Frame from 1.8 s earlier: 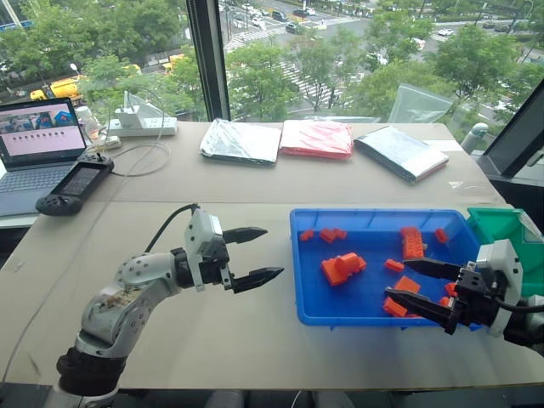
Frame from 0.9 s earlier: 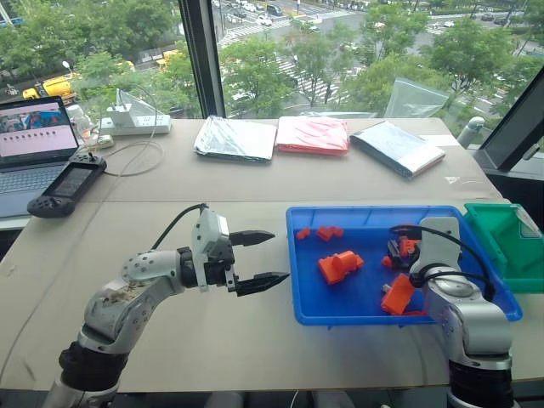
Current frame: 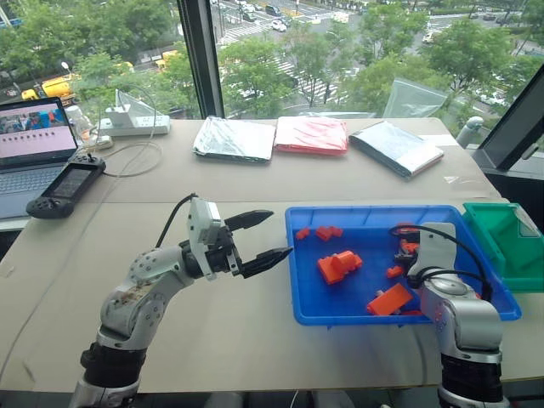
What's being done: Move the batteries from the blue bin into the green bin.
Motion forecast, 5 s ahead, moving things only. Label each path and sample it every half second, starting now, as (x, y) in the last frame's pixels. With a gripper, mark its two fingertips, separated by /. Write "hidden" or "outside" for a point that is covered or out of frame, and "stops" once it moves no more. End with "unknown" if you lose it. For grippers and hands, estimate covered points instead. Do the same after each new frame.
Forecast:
long studded orange brick: (411, 244) (411, 225) (425, 233) (447, 260) hidden hidden hidden (446, 263) (446, 263) (446, 263) hidden
gray battery: hidden hidden hidden (408, 235) (408, 235) (408, 235) (415, 240) (471, 225) (515, 213) hidden hidden
left gripper: (274, 212)/(293, 247) (283, 226)/(301, 263) (288, 235)/(306, 273) (288, 235)/(305, 274) (289, 232)/(307, 271) (290, 230)/(309, 268) (290, 229)/(310, 266) (293, 229)/(312, 268) (297, 229)/(315, 269) stops
right gripper: (400, 243)/(421, 241) (402, 233)/(422, 230) (416, 242)/(437, 239) (423, 249)/(451, 247) (397, 233)/(430, 230) (395, 232)/(419, 231) (403, 236)/(420, 237) (462, 220)/(476, 223) (510, 207)/(523, 211) (506, 190)/(541, 196) (435, 269)/(438, 234)

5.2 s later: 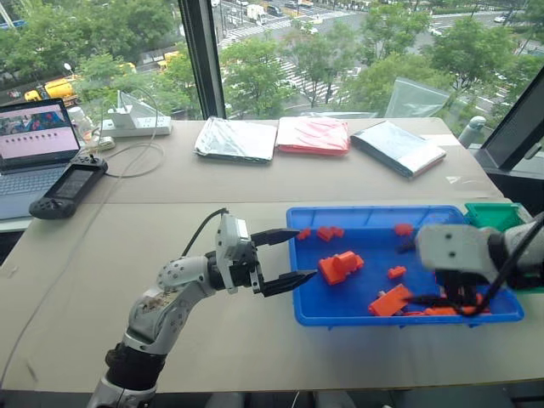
long orange brick: (391, 300) (391, 300) (391, 300) (391, 301) (400, 290) (420, 261) (420, 264) (422, 265) hidden hidden (427, 268)
right gripper: (406, 300)/(397, 250) (402, 310)/(381, 266) (404, 310)/(382, 271) (406, 311)/(387, 281) (413, 298)/(403, 277) (434, 269)/(428, 249) (405, 280)/(382, 238) (392, 298)/(380, 258) (386, 305)/(384, 270) (387, 309)/(390, 282) (386, 305)/(392, 296)

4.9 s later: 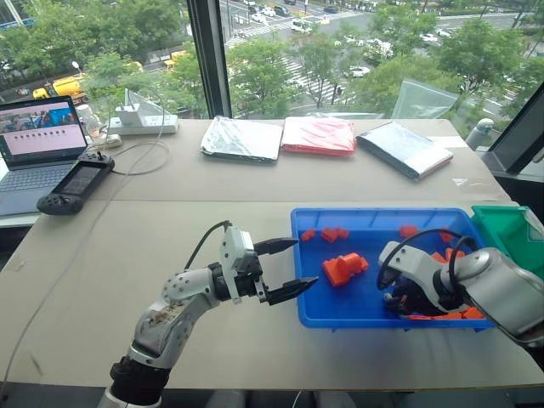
gray battery: (395, 305) (393, 300) (466, 222) hidden hidden hidden hidden hidden hidden hidden hidden
medium orange brick: (332, 271) (332, 271) (332, 271) (332, 271) (332, 271) (332, 271) (332, 271) (332, 271) (332, 271) (332, 271) (323, 263)
right gripper: (386, 307)/(392, 298) (385, 300)/(392, 292) (457, 225)/(463, 218) (486, 211)/(494, 205) (504, 212)/(515, 208) (516, 208)/(536, 208) (456, 220)/(479, 207) (396, 231)/(423, 205) (358, 260)/(370, 222) (347, 282)/(341, 242) (347, 278)/(343, 254)

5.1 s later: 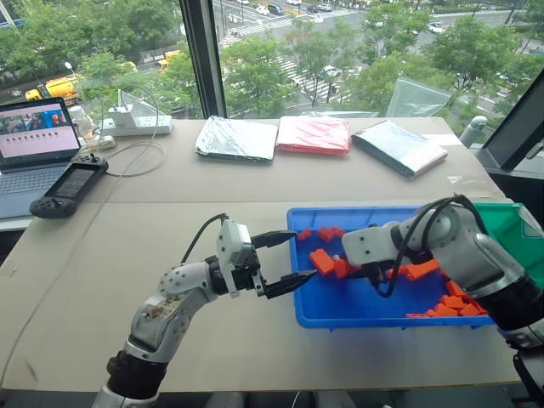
square orange brick: (346, 267) (408, 210) hidden (434, 249) hidden hidden (434, 249) stops
gray battery: (341, 265) (341, 265) (341, 265) (341, 265) (341, 265) (341, 266) (349, 197) hidden hidden hidden hidden
left gripper: (298, 233)/(317, 271) (298, 232)/(317, 270) (298, 232)/(317, 271) (299, 233)/(319, 272) (298, 233)/(318, 271) (299, 232)/(319, 271) (300, 233)/(320, 272) (297, 232)/(317, 269) (295, 230)/(316, 268) (282, 219)/(308, 249) (228, 206)/(264, 214)
right gripper: (347, 276)/(344, 257) (403, 220)/(412, 202) (354, 272)/(354, 230) (345, 281)/(332, 244) (344, 281)/(332, 251) (346, 277)/(335, 256) (346, 212)/(348, 184) (487, 209)/(490, 185) (495, 207)/(515, 194) (445, 167)/(484, 167) (412, 217)/(457, 207)

